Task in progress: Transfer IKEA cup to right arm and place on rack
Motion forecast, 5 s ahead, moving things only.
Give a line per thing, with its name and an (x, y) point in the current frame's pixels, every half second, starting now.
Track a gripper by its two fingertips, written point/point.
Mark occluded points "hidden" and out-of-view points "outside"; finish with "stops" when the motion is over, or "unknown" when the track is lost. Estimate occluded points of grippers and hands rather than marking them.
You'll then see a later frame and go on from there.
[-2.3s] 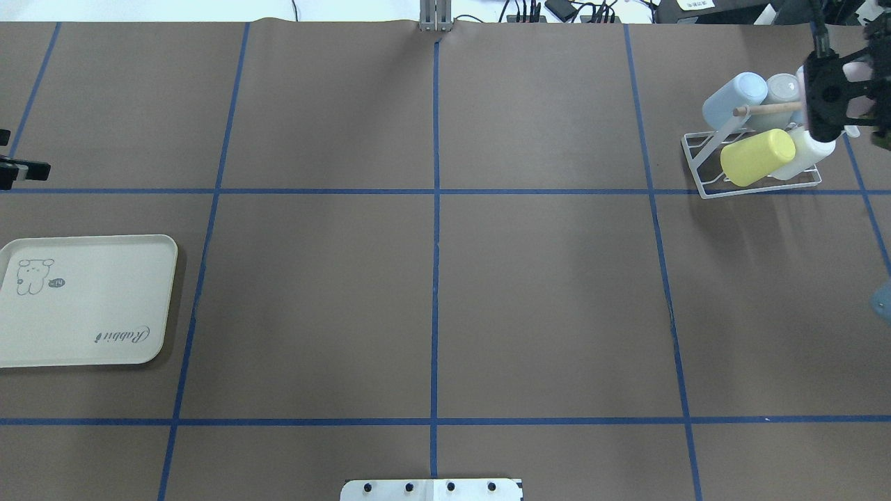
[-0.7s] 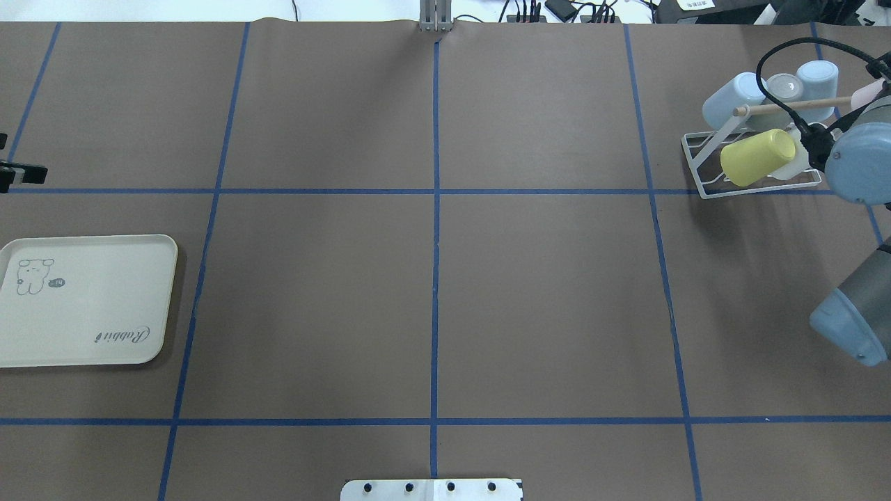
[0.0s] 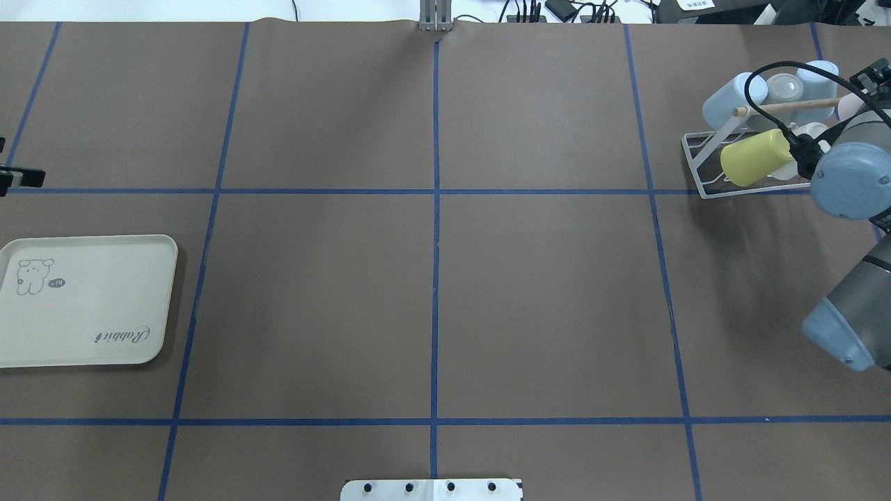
pink cup: (859, 109) (855, 115) (855, 120) (854, 127) (850, 138) (847, 143) stops
robot's right gripper: outside outside/(889, 80) outside/(888, 85) outside/(885, 92) outside/(880, 94) outside/(868, 90) outside/(864, 73) outside outside outside outside

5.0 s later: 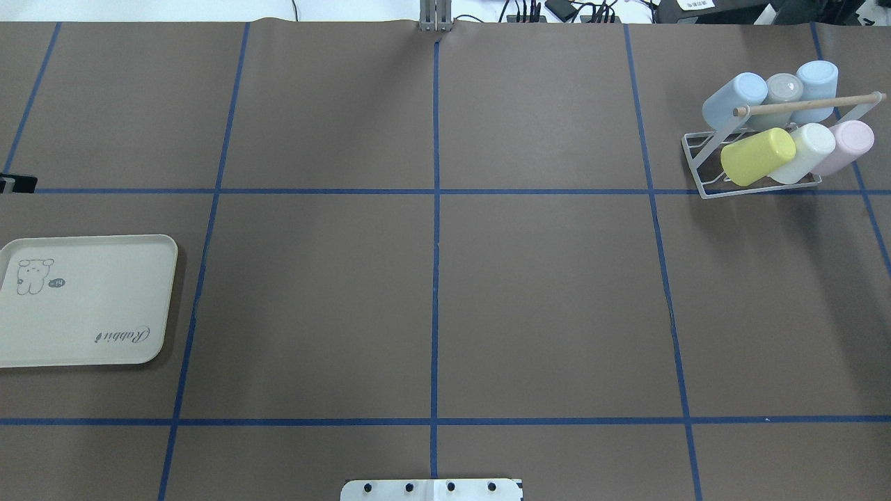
robot's left gripper: outside/(34, 184) outside outside outside outside outside outside outside outside outside outside

